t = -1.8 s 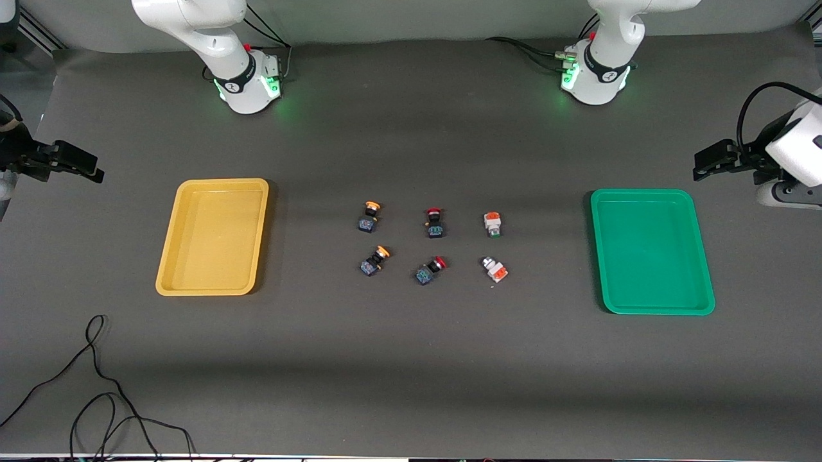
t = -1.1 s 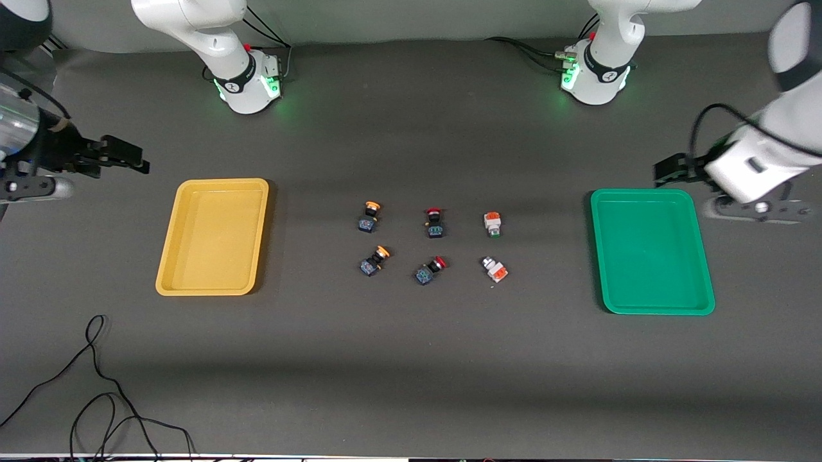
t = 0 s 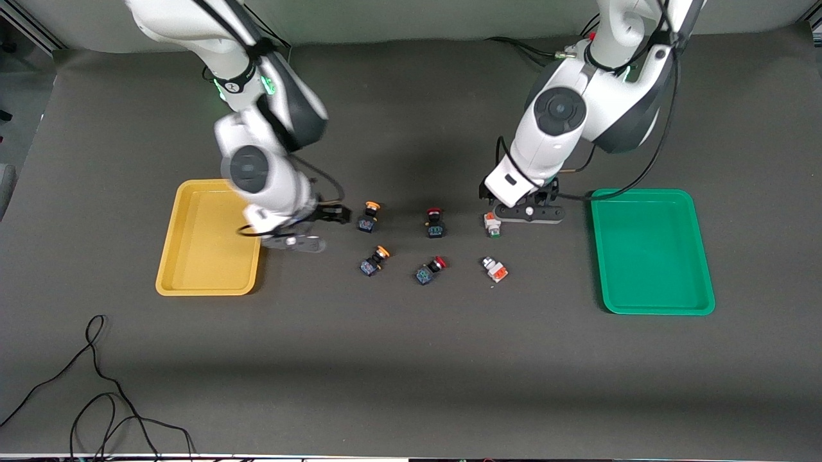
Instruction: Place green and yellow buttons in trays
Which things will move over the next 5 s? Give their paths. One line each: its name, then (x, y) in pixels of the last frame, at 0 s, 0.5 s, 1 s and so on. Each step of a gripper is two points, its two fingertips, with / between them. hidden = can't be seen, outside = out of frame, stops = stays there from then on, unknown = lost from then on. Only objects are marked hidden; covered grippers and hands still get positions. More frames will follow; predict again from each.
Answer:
yellow-capped black button: (369, 217) (369, 217) (369, 217) (369, 217) (344, 220) (261, 219) (209, 225) (196, 232) hidden hidden hidden
white and orange green-capped button: (492, 223) hidden hidden hidden (560, 225) (623, 231) (648, 239) (630, 243) stops
robot's left gripper: (492, 202)/(531, 204) (482, 222)/(516, 222) (483, 221)/(509, 220) (487, 224)/(501, 223) (521, 229)/(539, 226) (639, 230)/(657, 228) (639, 234)/(655, 233) (620, 240)/(635, 240) (623, 244)/(658, 242) (643, 252)/(686, 250) (547, 257)/(588, 252)
robot's right gripper: (306, 216)/(342, 220) (340, 215)/(373, 220) (351, 217)/(382, 223) (359, 218)/(375, 222) (349, 224)/(363, 227) (248, 212)/(265, 215) (201, 228)/(216, 229) (194, 232)/(209, 232) (180, 235)/(209, 237) (259, 241)/(293, 248) (314, 248)/(349, 259)

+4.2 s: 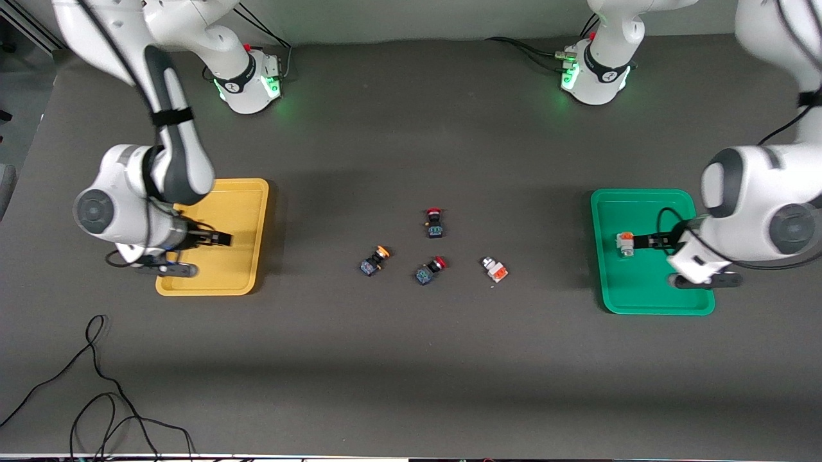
yellow-capped black button: (374, 261) (374, 261) (374, 261) (374, 261) (374, 261) (374, 261) (367, 261) (350, 262) (245, 247) (195, 234) (224, 240)
white and orange green-capped button: (495, 268) hidden hidden hidden hidden hidden hidden (590, 262) (665, 257) (673, 261) (659, 258)
robot's left gripper: (639, 243)/(678, 241) (615, 257)/(658, 254) (508, 255)/(548, 249) (481, 264)/(515, 256) (479, 271)/(508, 255) (484, 270)/(501, 260) (492, 278)/(504, 270) (565, 260)/(581, 254) (661, 251)/(679, 249) (660, 254)/(675, 255) (653, 252)/(677, 254)
robot's right gripper: (195, 239)/(229, 243) (287, 245)/(321, 254) (319, 248)/(354, 259) (305, 250)/(339, 261) (338, 250)/(370, 263) (363, 259)/(391, 274) (366, 264)/(387, 274) (346, 267)/(360, 273) (234, 256)/(251, 259) (189, 234)/(204, 235) (217, 245)/(232, 247)

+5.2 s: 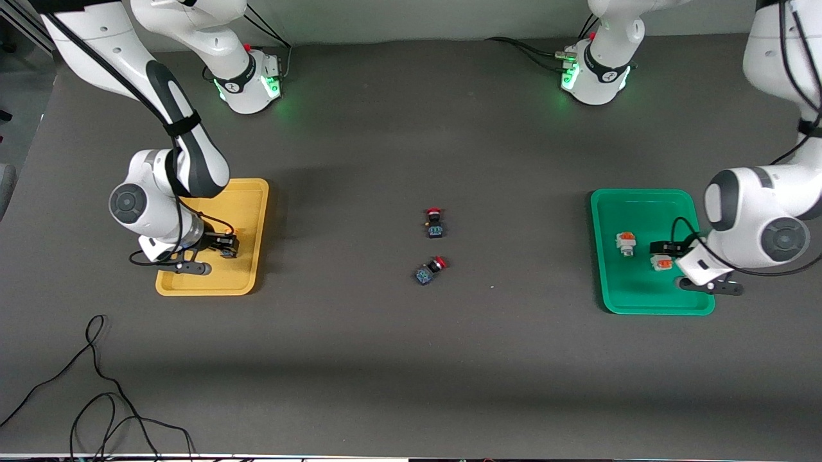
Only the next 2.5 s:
robot's left gripper: (657, 250)/(691, 253) (702, 239)/(748, 242) (721, 199)/(772, 200) (712, 179)/(767, 182) (694, 173)/(750, 175) (700, 173)/(756, 175)
robot's right gripper: (215, 247)/(233, 249) (160, 230)/(198, 233) (119, 201)/(161, 203) (115, 193)/(158, 194) (102, 186)/(146, 188) (98, 183)/(143, 184)

